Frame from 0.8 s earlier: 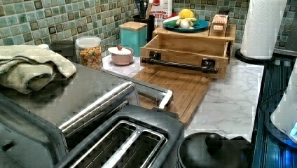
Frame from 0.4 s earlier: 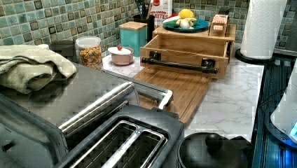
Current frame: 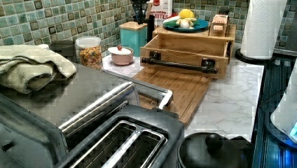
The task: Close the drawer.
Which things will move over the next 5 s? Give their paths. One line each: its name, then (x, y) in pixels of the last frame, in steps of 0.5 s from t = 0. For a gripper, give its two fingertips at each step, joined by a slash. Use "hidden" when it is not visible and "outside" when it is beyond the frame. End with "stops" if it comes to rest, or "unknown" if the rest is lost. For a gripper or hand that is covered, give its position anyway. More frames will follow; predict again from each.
wooden drawer with black handle: (186, 56) (186, 56) (186, 56) (186, 56) (186, 56) (186, 56) (187, 55) (188, 52) (192, 47) (194, 44) (194, 43)
black robot gripper: (140, 24)/(142, 23) (149, 44)/(151, 42) (156, 59)/(158, 57) (161, 66)/(163, 65) (166, 74)/(169, 73) (170, 80)/(173, 79) (172, 79)/(175, 78) (174, 75)/(177, 74) (179, 65)/(181, 64) (181, 59)/(184, 58) (181, 58)/(183, 58)

